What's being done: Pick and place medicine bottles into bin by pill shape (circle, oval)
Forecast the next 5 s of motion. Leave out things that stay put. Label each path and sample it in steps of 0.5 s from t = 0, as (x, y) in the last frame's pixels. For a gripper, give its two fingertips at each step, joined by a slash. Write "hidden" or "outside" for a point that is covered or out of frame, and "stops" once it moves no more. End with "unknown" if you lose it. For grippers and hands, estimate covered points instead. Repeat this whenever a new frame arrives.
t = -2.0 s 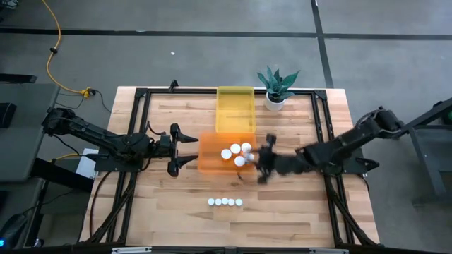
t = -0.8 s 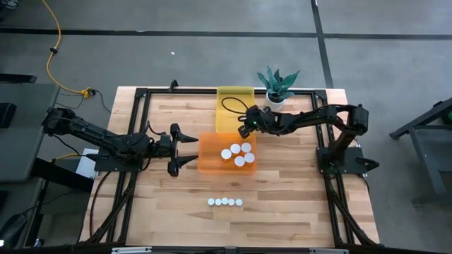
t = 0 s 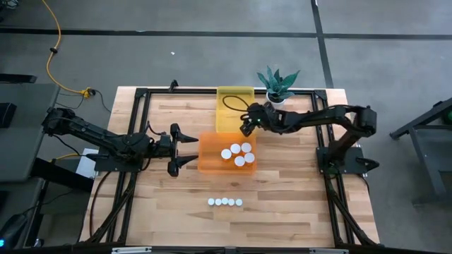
robot's left gripper: (199, 141)/(199, 156) (199, 140)/(199, 155) (198, 135)/(199, 150) (198, 135)/(199, 150) (198, 135)/(199, 150) (198, 135)/(199, 150) (198, 135)/(199, 150) (193, 135)/(194, 150) (191, 144)/(191, 158) stops
robot's right gripper: (243, 119)/(250, 112) (241, 140)/(244, 130) (249, 156)/(247, 144) (249, 155)/(247, 144) (249, 155)/(247, 143) (249, 156)/(247, 144) (248, 156)/(247, 144) (249, 163)/(248, 152) (244, 192)/(242, 179) (231, 202)/(232, 189) (237, 207)/(239, 195)

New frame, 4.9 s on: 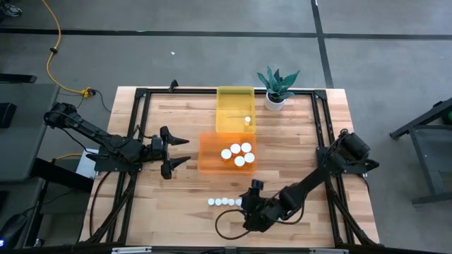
white-capped bottle of green pills: (239, 202) (239, 202) (239, 202) (239, 202) (239, 202) (242, 203) (248, 192) (247, 167) hidden hidden hidden
robot's right gripper: (237, 208)/(239, 196) (237, 207)/(240, 195) (237, 205)/(239, 196) (238, 205)/(239, 198) (238, 204)/(239, 199) (242, 206)/(243, 201) (249, 198)/(250, 193) (242, 157)/(243, 152) (232, 119)/(235, 115) (236, 119)/(239, 116) (240, 122)/(243, 119)

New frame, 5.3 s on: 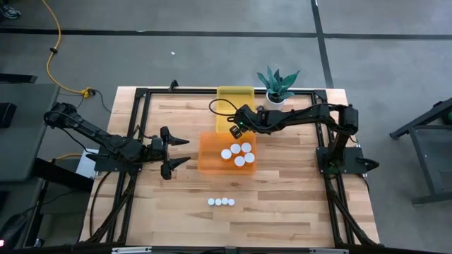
robot's right gripper: (240, 122)/(243, 119) (239, 122)/(243, 120) (240, 122)/(243, 120) (239, 123)/(244, 119) (240, 119)/(246, 114) (238, 162)/(240, 154) (242, 179)/(242, 169) stops

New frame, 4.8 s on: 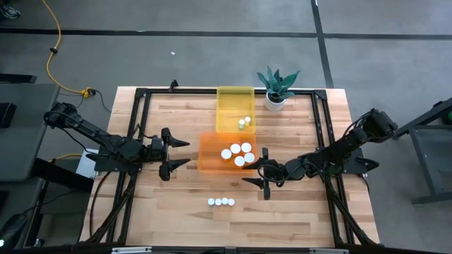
robot's left gripper: (190, 145)/(190, 159) (197, 158)/(197, 174) (191, 197)/(185, 214) (187, 220)/(181, 237) (190, 223)/(184, 239) (203, 200)/(202, 215) (210, 195)/(210, 210) (213, 194)/(213, 209) (213, 194)/(213, 207) stops

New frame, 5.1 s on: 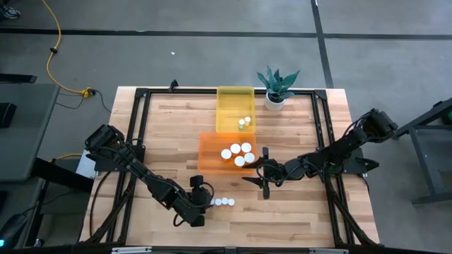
white-capped bottle of reddish pills: (211, 202) (210, 200) (198, 169) (210, 153) (221, 137) (232, 121) (233, 122) (236, 122) stops
robot's left gripper: (213, 197)/(213, 204) (212, 197)/(212, 202) (202, 164)/(203, 169) (222, 121)/(223, 125) (234, 113)/(236, 116) (231, 119)/(233, 122) (231, 118)/(233, 123) (230, 119)/(233, 123) (228, 115)/(232, 122) (215, 107)/(220, 118) (193, 138)/(194, 149)

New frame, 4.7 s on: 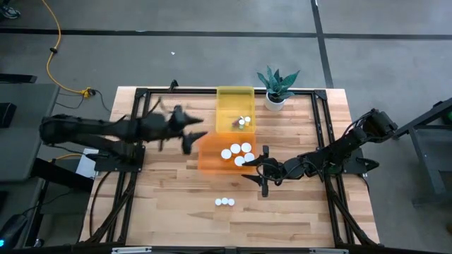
robot's left gripper: (204, 120)/(207, 130) (191, 145)/(192, 156) (190, 150)/(189, 163) stops
robot's right gripper: (241, 175)/(242, 166) (241, 175)/(241, 165) (241, 179)/(241, 169) (235, 203)/(235, 193) (232, 209)/(233, 200) (231, 208)/(233, 194) (230, 214)/(232, 199) (230, 212)/(232, 198) (229, 209)/(231, 194) (230, 207)/(233, 193) (231, 205)/(232, 197)

